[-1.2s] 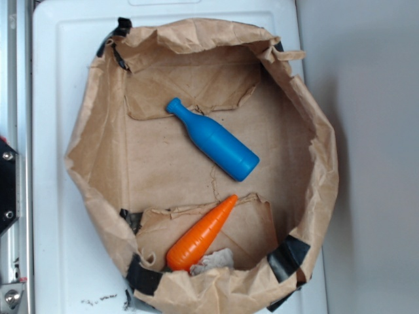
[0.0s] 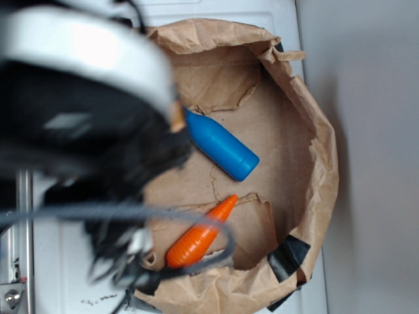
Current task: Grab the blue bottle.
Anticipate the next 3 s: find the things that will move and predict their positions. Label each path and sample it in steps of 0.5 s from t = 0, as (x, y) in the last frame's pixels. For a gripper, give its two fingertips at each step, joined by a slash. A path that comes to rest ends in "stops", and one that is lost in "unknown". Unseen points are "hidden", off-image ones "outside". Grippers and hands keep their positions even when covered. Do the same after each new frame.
blue plastic bottle: (216, 142) (216, 142) (216, 142) (216, 142) (215, 149) (213, 158) (211, 166)
black robot gripper: (118, 219)/(128, 160) (173, 185)/(189, 122) (195, 174)/(211, 113) (205, 161)/(219, 113) (207, 165)/(220, 124) (208, 174)/(220, 137) (209, 184)/(219, 151)

